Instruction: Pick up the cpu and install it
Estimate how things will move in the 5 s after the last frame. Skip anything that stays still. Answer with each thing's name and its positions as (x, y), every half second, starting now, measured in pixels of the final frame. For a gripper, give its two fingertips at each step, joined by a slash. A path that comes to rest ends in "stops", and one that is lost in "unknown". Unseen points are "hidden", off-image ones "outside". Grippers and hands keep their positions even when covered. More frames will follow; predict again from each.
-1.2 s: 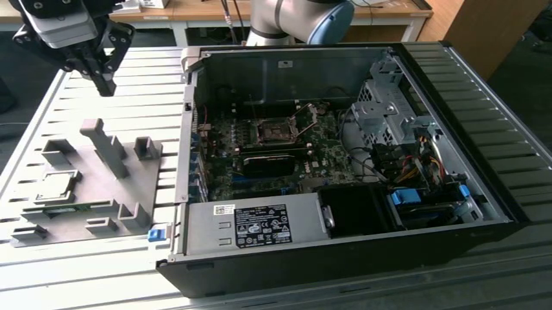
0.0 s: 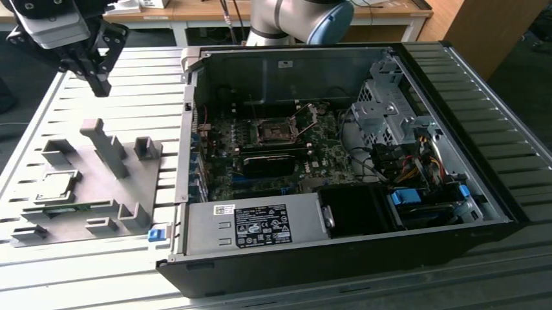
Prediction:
gripper: (111, 105)/(111, 105) (109, 105)/(109, 105) (107, 105)/(107, 105) (105, 105)/(105, 105) (103, 106)/(103, 106) (101, 106)/(101, 106) (97, 106)/(97, 106) (91, 107)/(90, 107) (80, 108)/(80, 108) (64, 110)/(63, 110) (48, 111)/(47, 111)

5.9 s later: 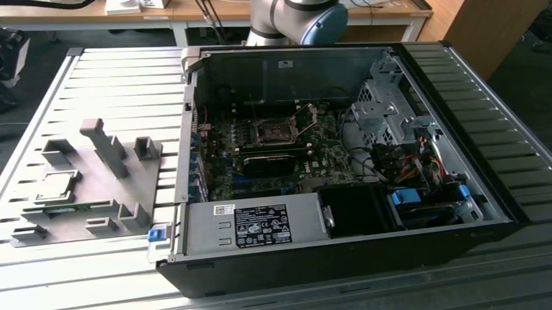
gripper: (29, 113)/(28, 113) (22, 114)/(22, 114) (15, 115)/(15, 115) (9, 117)/(8, 117) (6, 118)/(5, 118) (3, 119)/(3, 119) (3, 121)/(2, 121) (5, 122)/(4, 122) (5, 124)/(5, 124) (5, 126)/(4, 126) (7, 128)/(7, 128)

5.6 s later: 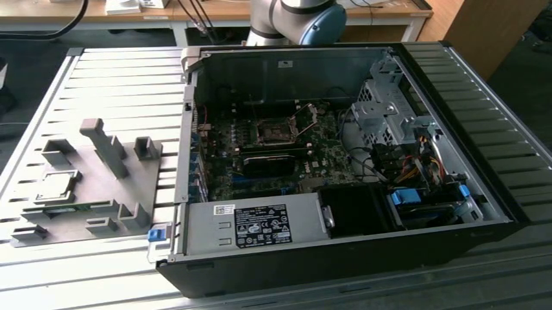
gripper: (10, 130)/(9, 130) (18, 132)/(4, 132) (27, 132)/outside (31, 135)/outside (33, 136)/outside (33, 138)/outside (34, 139)/(0, 140) (35, 141)/(1, 141) (34, 142)/(0, 143) (36, 145)/(2, 147) (38, 148)/(4, 149)

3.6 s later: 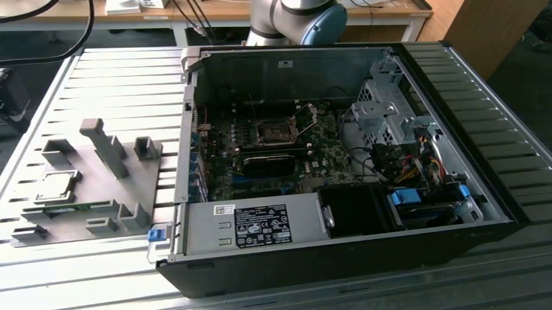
gripper: (35, 141)/(1, 142) (34, 143)/(0, 144) (36, 146)/(2, 147) (38, 148)/(4, 150) (38, 151)/(5, 153) (39, 152)/(6, 154) (40, 153)/(7, 154) (41, 155)/(8, 156) (46, 160)/(13, 161) (48, 162)/(15, 163) (49, 164)/(17, 165)

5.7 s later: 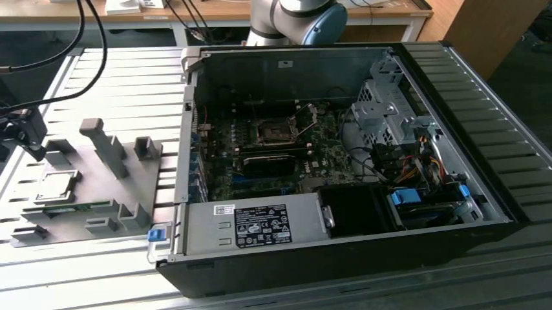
gripper: (52, 166)/(20, 168) (57, 169)/(19, 170) (60, 170)/(20, 173) (62, 172)/(22, 176) (62, 173)/(23, 176) (63, 174)/(24, 178) (65, 178)/(26, 182) (68, 181)/(30, 184) (70, 183)/(33, 186) (73, 185)/(36, 188) (75, 187)/(39, 191)

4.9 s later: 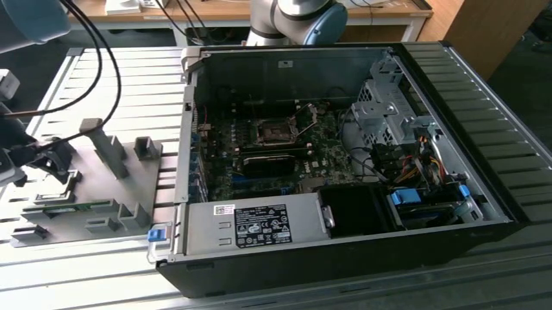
gripper: (75, 187)/(38, 190) (77, 188)/(41, 192) (78, 189)/(42, 192) (78, 189)/(43, 192) (79, 189)/(43, 192) (79, 190)/(44, 193) (80, 191)/(45, 194) (81, 190)/(47, 193) (80, 191)/(50, 194) stops

